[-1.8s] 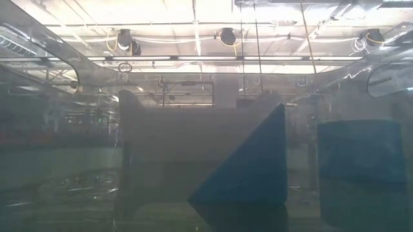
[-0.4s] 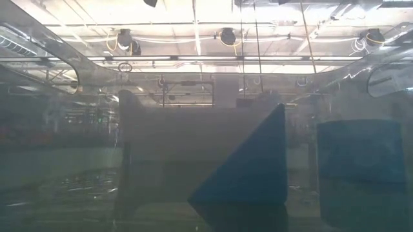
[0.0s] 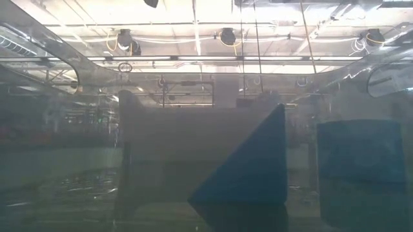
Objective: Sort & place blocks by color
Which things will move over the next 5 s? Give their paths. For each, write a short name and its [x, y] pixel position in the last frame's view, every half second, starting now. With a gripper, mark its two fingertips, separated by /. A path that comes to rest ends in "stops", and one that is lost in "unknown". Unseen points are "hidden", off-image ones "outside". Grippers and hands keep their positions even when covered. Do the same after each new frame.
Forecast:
clear plastic bin: [216, 132] [216, 132] [216, 132] [216, 132] [216, 132] [216, 132] [226, 129] stops
blue triangular block: [252, 168] [252, 168] [252, 168] [252, 168] [252, 168] [252, 168] [279, 166] [279, 161] stops
blue cylinder block: [361, 151] [361, 151] [361, 151] [361, 151] [361, 151] [361, 151] [370, 151] stops
robot's left gripper: outside outside [162, 36]/[176, 19] [110, 38]/[122, 20] [105, 39]/[117, 20] [95, 43]/[104, 24] [2, 59]/outside outside outside outside outside

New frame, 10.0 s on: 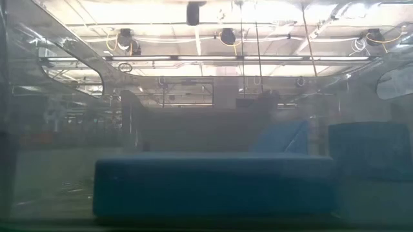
robot's right gripper: outside outside outside outside outside/[366, 8] [326, 58]/[327, 80] [388, 103]/[368, 111] [404, 109]/[378, 117] [401, 135]/[383, 137] [371, 126]/[365, 128] [278, 61]/[278, 68]

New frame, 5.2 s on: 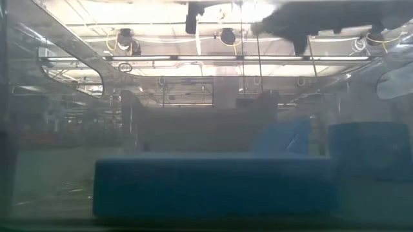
robot's left gripper: outside outside [233, 4]/outside outside outside [231, 1]/outside [225, 2]/outside [207, 68]/[211, 60] [176, 97]/[182, 94] [182, 120]/[188, 118] [180, 119]/[193, 116]
robot's right gripper: [264, 20]/[263, 28] outside outside outside outside outside outside/[239, 12] [251, 62]/[264, 74] [260, 92]/[276, 100] [276, 110]/[292, 113] [290, 120]/[306, 121]

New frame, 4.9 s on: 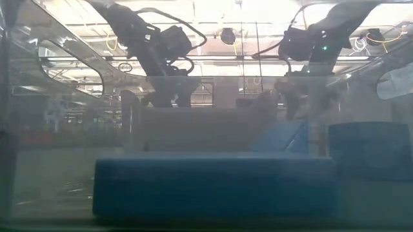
robot's left gripper: [180, 119]/[192, 116] [184, 100]/[197, 95] [183, 79]/[194, 71] [184, 78]/[195, 70] [189, 76]/[200, 68] [190, 81]/[201, 71] [196, 78]/[206, 66] [200, 75]/[210, 63] [203, 72]/[213, 59] [206, 69]/[217, 53] [216, 49]/[227, 25]
robot's right gripper: [289, 119]/[306, 120] [305, 133]/[321, 134] [306, 143]/[323, 145] [314, 150]/[327, 151] [308, 144]/[315, 147] [267, 74]/[270, 80] [261, 57]/[264, 64] [256, 36]/[257, 45] outside outside outside

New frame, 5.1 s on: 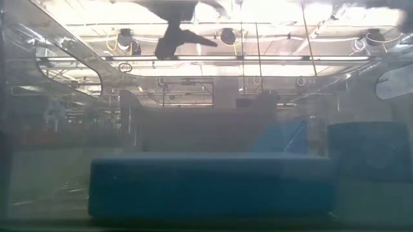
robot's left gripper: [216, 44]/[228, 18] [211, 25]/outside [211, 27]/outside [212, 34]/[225, 8] [212, 35]/[225, 10] [212, 41]/[225, 18] [212, 44]/[225, 22] [212, 44]/[225, 22] stops
robot's right gripper: outside outside outside outside/[292, 8] [260, 25]/[262, 40] [355, 101]/[358, 105] [387, 126]/[383, 127] [381, 145]/[376, 143] [375, 146]/[371, 145] [376, 135]/[375, 136] [366, 133]/[365, 136]

